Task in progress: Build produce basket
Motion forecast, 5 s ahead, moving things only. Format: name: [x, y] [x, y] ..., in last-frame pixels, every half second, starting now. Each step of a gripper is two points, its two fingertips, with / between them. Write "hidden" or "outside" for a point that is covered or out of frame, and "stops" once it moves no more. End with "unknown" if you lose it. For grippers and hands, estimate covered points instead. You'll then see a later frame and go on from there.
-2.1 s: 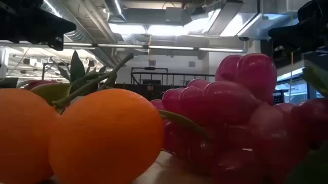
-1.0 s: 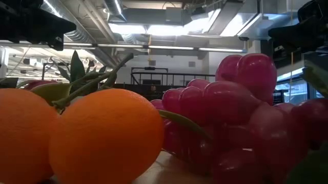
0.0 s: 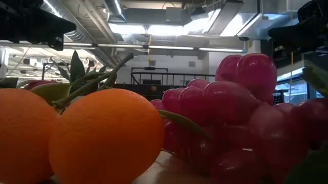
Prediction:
robot's left gripper: [75, 26]/[75, 26] [80, 9]/[80, 9] [83, 10]/[83, 10] [57, 37]/[57, 37] [52, 38]/[52, 38] [54, 32]/[54, 32] [58, 33]/[58, 33] [67, 35]/[68, 34] [83, 40]/[86, 36] [92, 63]/[94, 62] [93, 78]/[96, 76]
robot's right gripper: [269, 33]/[269, 33] [270, 24]/[270, 24] [256, 15]/[256, 15] [237, 7]/[237, 7] [237, 3]/[237, 3] [238, 5]/[238, 5] [238, 5]/[238, 5] [240, 2]/[240, 2] [240, 2]/[240, 2] [240, 2]/[240, 2] outside

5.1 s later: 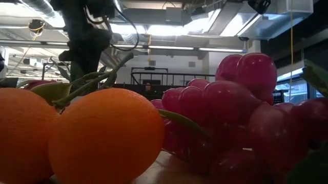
robot's left gripper: [92, 77]/[96, 75] [74, 54]/[77, 50] [23, 55]/[28, 52] [28, 69]/[34, 67] [23, 78]/[28, 76] [29, 78]/[35, 77] [25, 76]/[31, 75] [29, 73]/[35, 71] [29, 73]/[35, 71] [29, 73]/[35, 71] [25, 75]/[34, 71]

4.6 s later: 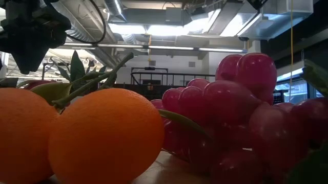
pink dragon fruit: [40, 95] [40, 95] [40, 95] [40, 95] [40, 95] [42, 92] [49, 76] [57, 59] [75, 49] [110, 47] [144, 44]
robot's left gripper: [28, 74]/[34, 71] [23, 75]/[33, 72] [27, 78]/[39, 75] [26, 85]/[39, 83] [26, 86]/[38, 85] [29, 86]/[37, 85] [35, 86]/[35, 86] [45, 57]/[45, 57] [69, 22]/[69, 22] outside [140, 26]/[140, 26]

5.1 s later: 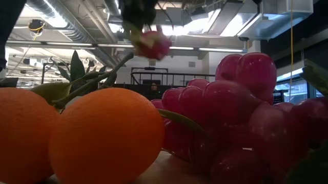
pink dragon fruit: [151, 44] [152, 62] [154, 81] [155, 92] [155, 95] [155, 96] stops
robot's left gripper: [142, 37]/[142, 37] [152, 63]/[152, 63] [149, 77]/[149, 77] [149, 86]/[149, 86] [148, 87]/[149, 86] [148, 87]/[150, 86] [149, 86]/[151, 86] [149, 82]/[152, 82] [151, 53]/[153, 52] [145, 26]/[147, 23] outside
robot's right gripper: outside [223, 9]/[223, 9] [222, 11]/[222, 11] [222, 11]/[222, 11] [222, 11]/[222, 11] [222, 11]/[222, 11] [223, 10]/[223, 10] [223, 8]/[223, 9] outside outside outside

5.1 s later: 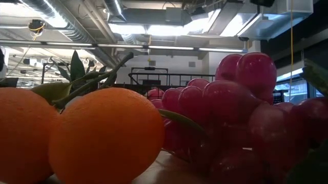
robot's right gripper: outside outside outside outside outside/[232, 3] [201, 67]/[210, 74] [186, 97]/[196, 102] [178, 108]/[189, 111] [179, 111]/[189, 113] [182, 112]/[191, 113] [189, 126]/[196, 126]

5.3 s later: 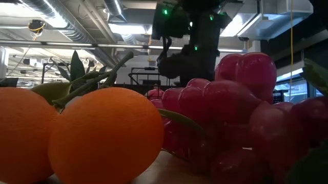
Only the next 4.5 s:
red chili pepper: hidden [189, 54] [186, 15] [182, 60] hidden hidden hidden hidden hidden hidden
robot's left gripper: outside outside outside outside outside [118, 1]/outside [118, 2]/[123, 1] [115, 6]/[119, 4] outside [76, 3]/[77, 0]
robot's right gripper: [189, 120]/[192, 120] [185, 57]/[187, 60] [182, 22]/[185, 24] [179, 66]/[181, 66] [186, 97]/[187, 97] [185, 98]/[186, 98] [183, 98]/[185, 97] [181, 74]/[183, 77] [185, 39]/[189, 46] [175, 14]/[184, 24]

